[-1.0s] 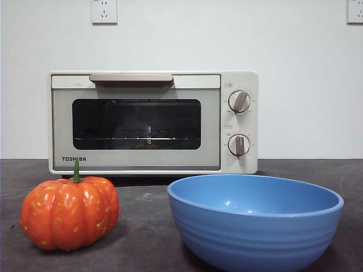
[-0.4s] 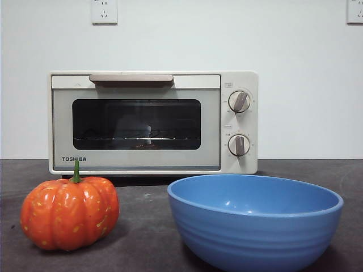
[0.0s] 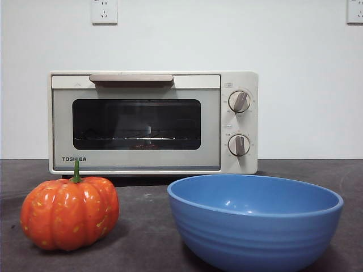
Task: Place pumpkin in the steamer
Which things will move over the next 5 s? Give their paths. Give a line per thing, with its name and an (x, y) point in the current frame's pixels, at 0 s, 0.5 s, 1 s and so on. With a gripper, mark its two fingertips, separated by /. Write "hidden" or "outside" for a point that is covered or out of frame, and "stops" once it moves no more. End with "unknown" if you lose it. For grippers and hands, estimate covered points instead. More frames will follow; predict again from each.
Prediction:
orange toy pumpkin: (70, 212) (70, 212) (70, 212) (70, 212) (70, 212) (70, 212) (71, 212) (73, 212) (79, 199) (155, 182) (250, 181)
black robot gripper: outside outside outside outside outside (93, 32)/(148, 58) (29, 133)/(96, 146) (28, 190)/(103, 182) (32, 207)/(107, 188) (114, 189)/(178, 170) (213, 191)/(267, 170)

